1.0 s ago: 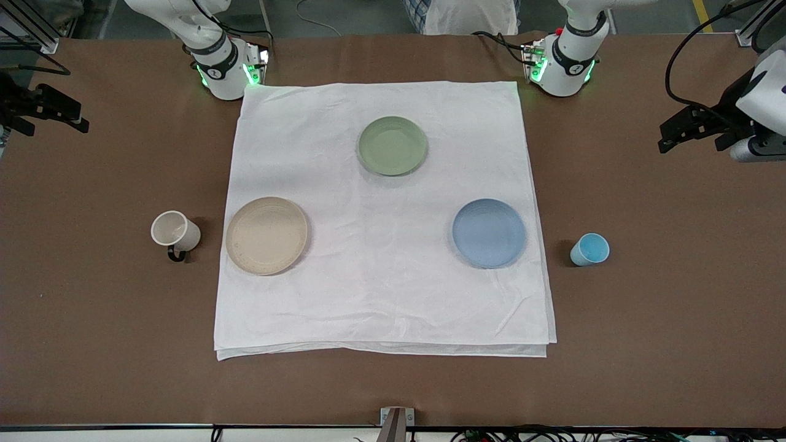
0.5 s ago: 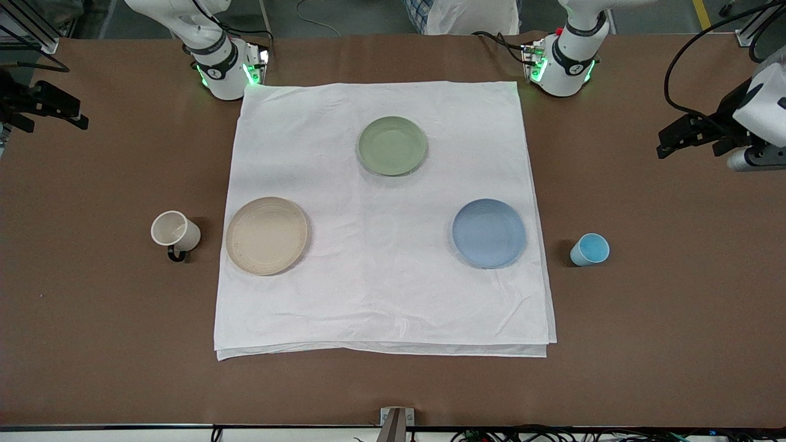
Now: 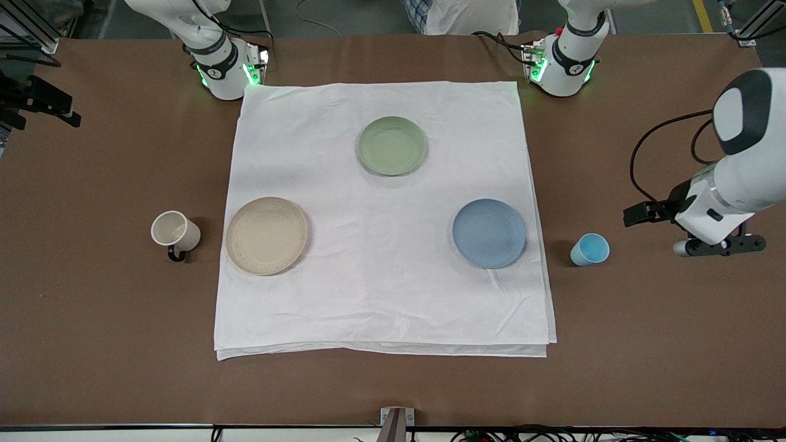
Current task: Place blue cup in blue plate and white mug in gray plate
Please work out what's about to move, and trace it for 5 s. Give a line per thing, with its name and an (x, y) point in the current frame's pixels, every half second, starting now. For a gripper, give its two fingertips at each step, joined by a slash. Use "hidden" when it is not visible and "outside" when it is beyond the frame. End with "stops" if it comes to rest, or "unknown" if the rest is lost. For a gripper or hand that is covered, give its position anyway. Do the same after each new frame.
white mug with black handle: (176, 233) (176, 233) (176, 233) (177, 233) (178, 229) (192, 220) (249, 218) (271, 217) stops
blue cup: (589, 249) (589, 249) (589, 249) (585, 252) (546, 240) (504, 227) (499, 232) stops
robot's left gripper: (628, 222)/(669, 219) (604, 242)/(640, 239) (592, 255)/(617, 252) (597, 258)/(602, 257) (550, 240)/(551, 240) (510, 226)/(512, 226) (502, 233)/(510, 231) (543, 247)/(578, 235) (620, 211)/(666, 201) (666, 157)/(719, 155) (660, 142)/(713, 142)
robot's right gripper: (27, 126)/(78, 123) (51, 212)/(97, 211) (116, 259)/(153, 259) (160, 253)/(191, 255) (177, 250)/(185, 250) (189, 241)/(195, 242) (259, 236)/(265, 237) (258, 238)/(275, 241) (178, 232)/(215, 234) (72, 208)/(115, 207) (45, 200)/(91, 200)

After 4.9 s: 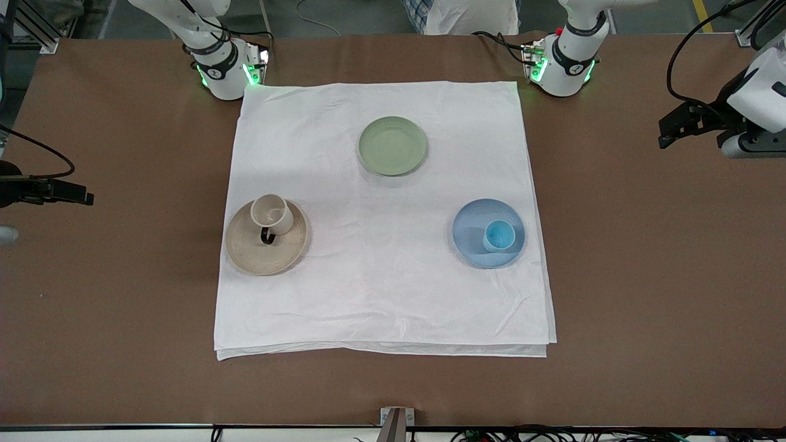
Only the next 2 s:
robot's right gripper: (46, 200)/(91, 200) (51, 194)/(96, 193) (53, 161)/(100, 163) (45, 127)/(93, 129) (45, 129)/(94, 131)

